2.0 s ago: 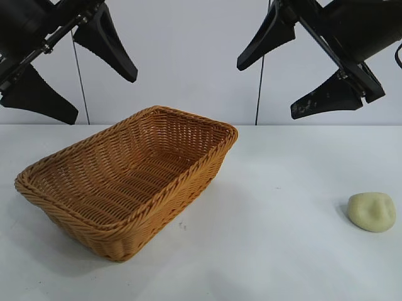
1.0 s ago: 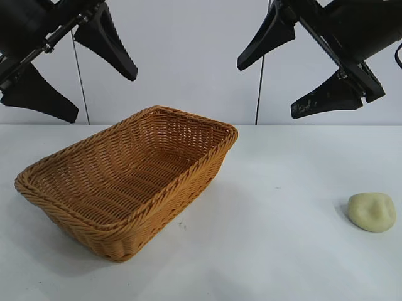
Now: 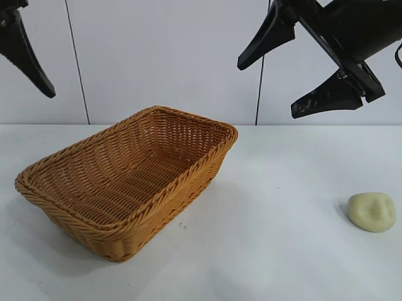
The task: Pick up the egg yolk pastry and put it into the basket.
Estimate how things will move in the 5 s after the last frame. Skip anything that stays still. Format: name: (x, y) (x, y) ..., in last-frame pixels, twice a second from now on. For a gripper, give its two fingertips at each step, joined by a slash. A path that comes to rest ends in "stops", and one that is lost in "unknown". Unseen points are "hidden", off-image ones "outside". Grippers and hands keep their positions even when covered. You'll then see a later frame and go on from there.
woven wicker basket: (128, 181) (128, 181) (128, 181) (128, 181) (129, 180) (135, 179) (146, 154) (149, 128) (185, 156) (185, 180) (184, 187)
left gripper: (0, 125)/(52, 96) (1, 166)/(52, 130) (18, 208)/(73, 165) (35, 250)/(94, 199) (48, 254)/(94, 212) (65, 237)/(82, 215) (67, 186)/(75, 171) (51, 151)/(65, 140) (80, 161)/(97, 156) (86, 186)/(101, 182) (75, 187)/(113, 182)

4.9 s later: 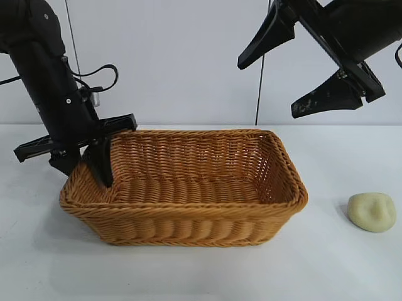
left gripper: (79, 187)/(109, 186) (60, 182)/(126, 167) (45, 100)/(108, 94) (8, 96)/(57, 89) (0, 92)/(14, 85) outside outside outside outside outside outside
right gripper: (240, 66)/(293, 113) (240, 66)/(293, 113) (240, 66)/(293, 113) (240, 66)/(293, 113) (240, 66)/(293, 113) (240, 66)/(293, 113) (240, 66)/(293, 113) (239, 67)/(293, 114) (245, 80)/(301, 122) (314, 102)/(380, 112) (349, 140)/(401, 141)

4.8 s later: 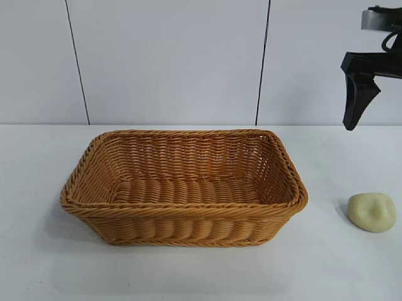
pale yellow egg yolk pastry: (371, 212) (371, 212) (372, 212) (376, 192) (367, 128) (297, 99) (223, 114) (209, 159) (199, 193) stops
right gripper: (349, 129)/(401, 130) (350, 163)/(398, 163) (352, 197)/(394, 195) (359, 197)/(396, 189) (351, 136)/(386, 124) (280, 108)/(315, 93) (207, 124)/(241, 109) (186, 163)/(233, 154) (168, 184)/(227, 179) (213, 150)/(274, 147) (276, 116)/(335, 117)

